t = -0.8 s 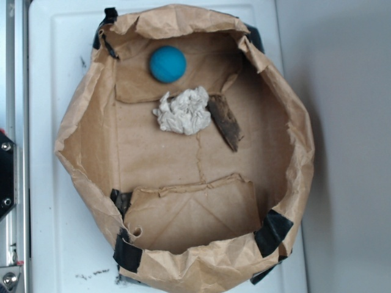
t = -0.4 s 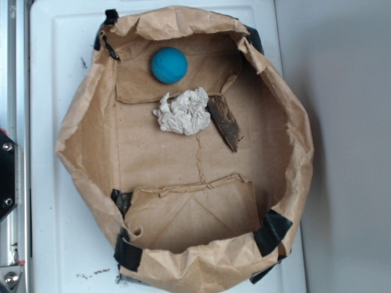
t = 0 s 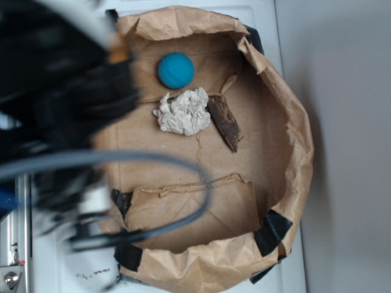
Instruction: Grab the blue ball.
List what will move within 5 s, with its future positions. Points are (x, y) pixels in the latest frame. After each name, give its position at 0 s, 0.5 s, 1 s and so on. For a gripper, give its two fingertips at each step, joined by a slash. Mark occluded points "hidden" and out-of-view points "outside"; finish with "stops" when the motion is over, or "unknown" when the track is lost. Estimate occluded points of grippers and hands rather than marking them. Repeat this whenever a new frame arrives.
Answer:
blue ball: (176, 71) (174, 70) (173, 68) (172, 65) (171, 64) (171, 64) hidden hidden hidden hidden hidden
black robot gripper: (76, 150)/(101, 110) (181, 129)/(200, 87) (235, 109)/(253, 68) (205, 93)/(231, 60) (178, 90)/(215, 59) (171, 89)/(211, 60) (171, 95)/(214, 70) (145, 81)/(195, 61) (140, 91)/(193, 74) (137, 95)/(192, 79) (141, 92)/(195, 76)

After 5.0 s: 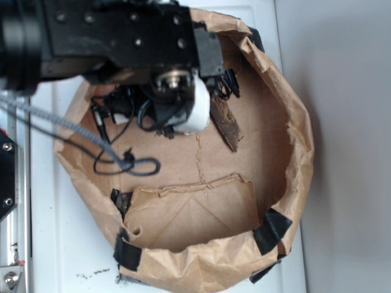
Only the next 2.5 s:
blue ball: hidden hidden (170, 65) hidden hidden (208, 70)
black robot gripper: (141, 92)/(195, 76) (147, 66)/(195, 51) (150, 61)/(195, 46) (151, 69)/(192, 56) (161, 73)/(197, 58) (186, 79)/(217, 58)

